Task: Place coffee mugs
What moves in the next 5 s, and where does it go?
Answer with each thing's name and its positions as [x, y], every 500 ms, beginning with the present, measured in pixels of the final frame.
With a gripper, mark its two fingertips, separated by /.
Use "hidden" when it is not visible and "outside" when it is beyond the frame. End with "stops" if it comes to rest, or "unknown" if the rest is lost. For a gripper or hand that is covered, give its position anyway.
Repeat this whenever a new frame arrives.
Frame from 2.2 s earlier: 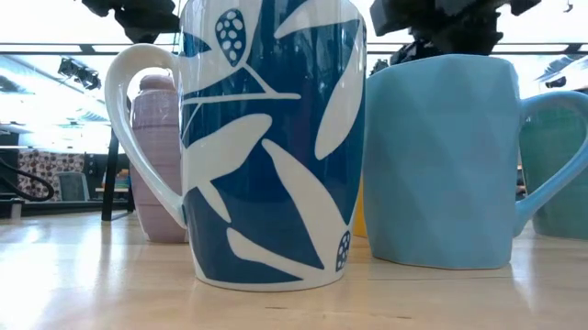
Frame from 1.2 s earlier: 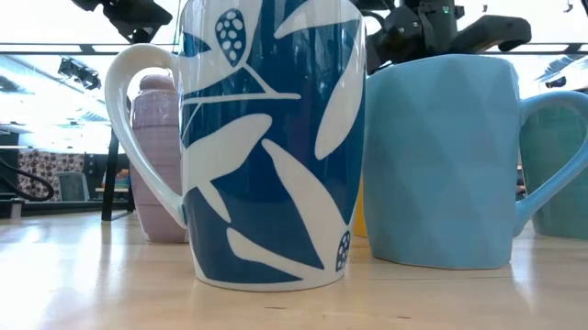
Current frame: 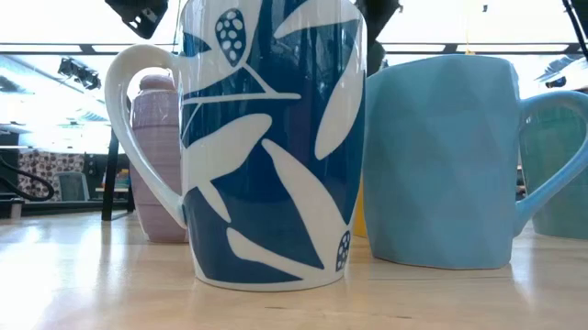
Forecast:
robot's left gripper: outside [194, 18]/[189, 4] [216, 30]/[216, 19] [221, 31]/[220, 21] [220, 30]/[219, 19] [220, 30]/[219, 19] [220, 30]/[219, 20] [243, 39]/[246, 32] [261, 69]/[266, 65] [269, 96]/[275, 94] [272, 104]/[279, 103]
robot's right gripper: [363, 50]/[361, 52] [338, 57]/[336, 59] [338, 83]/[336, 84] [333, 83]/[330, 84] [325, 81]/[322, 82] [318, 77]/[316, 79] [300, 71]/[303, 75] [310, 53]/[311, 58] [336, 45]/[338, 50] [343, 74]/[347, 77] [340, 89]/[344, 92]

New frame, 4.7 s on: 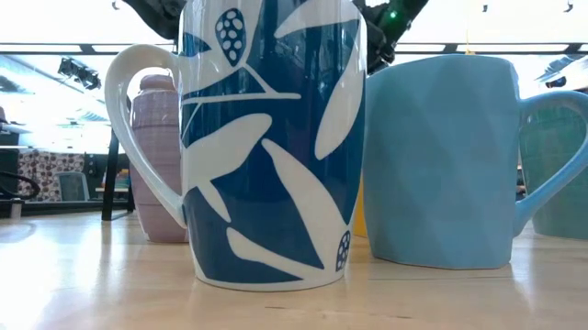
robot's left gripper: [271, 103]/[278, 101] [268, 103]/[274, 102] [258, 81]/[263, 79] [251, 58]/[255, 56] [247, 64]/[252, 61] [252, 57]/[257, 54] [258, 64]/[262, 60] [267, 90]/[272, 88] stops
robot's right gripper: [346, 79]/[350, 81] [340, 90]/[345, 93] [329, 100]/[335, 100] [330, 102]/[336, 102] [316, 93]/[335, 97] [311, 93]/[331, 99] [302, 106]/[325, 109] [302, 106]/[324, 108] [302, 108]/[322, 110] stops

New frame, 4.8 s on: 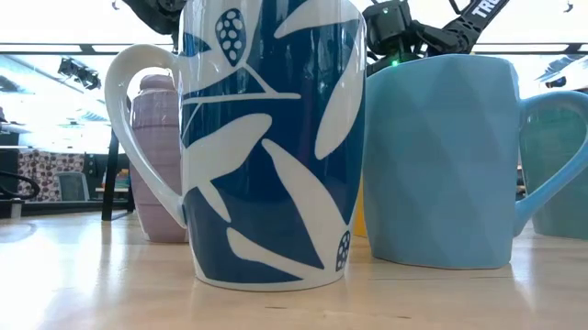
robot's left gripper: [267, 91]/[274, 90] [263, 89]/[269, 89] [255, 94]/[260, 93] [251, 100]/[254, 99] [251, 99]/[253, 100] [263, 111]/[265, 112] [263, 113]/[266, 115] [256, 113]/[257, 114] [254, 109]/[256, 110] [257, 101]/[259, 102] [255, 104]/[257, 104]
robot's right gripper: [303, 111]/[322, 112] [304, 111]/[322, 112] [305, 113]/[323, 113] [304, 113]/[323, 114] [303, 113]/[321, 114] [301, 111]/[320, 114] [299, 114]/[317, 117] [298, 111]/[317, 113] [288, 95]/[306, 101] [282, 83]/[300, 91] [279, 91]/[297, 99]

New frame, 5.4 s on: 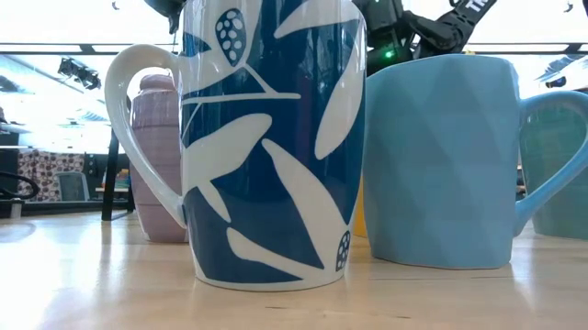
robot's left gripper: [261, 98]/[263, 98] [269, 88]/[271, 89] [268, 88]/[271, 89] [268, 89]/[271, 90] [264, 79]/[267, 79] [259, 23]/[260, 19] [212, 60]/[203, 54] [169, 59]/[156, 52] [167, 78]/[156, 71] [163, 68]/[149, 61] [153, 51]/[138, 40]
robot's right gripper: [282, 102]/[299, 107] [284, 106]/[300, 111] [285, 108]/[301, 113] [287, 111]/[303, 114] [302, 87]/[317, 91] [331, 66]/[343, 71] [338, 68]/[346, 75] [341, 53]/[349, 61] [338, 61]/[346, 68] [339, 60]/[344, 68] [341, 43]/[344, 52]

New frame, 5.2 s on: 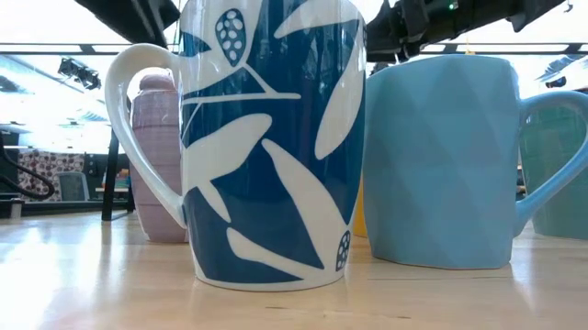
pink and white mug: [182, 168] [182, 168] [182, 168] [182, 168] [187, 169] [174, 167] [138, 119] [165, 44] [189, 6] [172, 28] [171, 51]
robot's left gripper: [164, 56]/[149, 43] [157, 72]/[135, 64] [167, 85]/[135, 74] [187, 86]/[161, 73] [186, 116]/[172, 110] [170, 129]/[164, 127] [115, 87]/[112, 86] [136, 12]/[134, 10] outside [151, 16]/[149, 15] [138, 43]/[136, 43]

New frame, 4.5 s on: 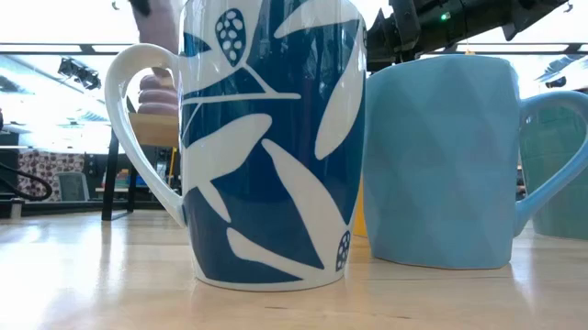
pink and white mug: [172, 28] [171, 51] [169, 67] [166, 74] [164, 79] stops
robot's left gripper: [151, 16]/[149, 15] [138, 43]/[136, 43] [142, 45]/[140, 44] [147, 60]/[145, 59] [151, 63]/[146, 61] [158, 63]/[143, 56] [186, 6]/outside outside [157, 78]/[143, 69] [122, 110]/[109, 97] [130, 93]/[117, 79]
robot's right gripper: [337, 56]/[343, 65] [336, 54]/[341, 64] [336, 52]/[340, 63] [335, 48]/[339, 59] [335, 48]/[339, 60] [335, 48]/[339, 60] [334, 49]/[338, 60] [326, 23]/[329, 39] [284, 43]/[291, 54] [239, 37]/[248, 49] [228, 42]/[235, 55]

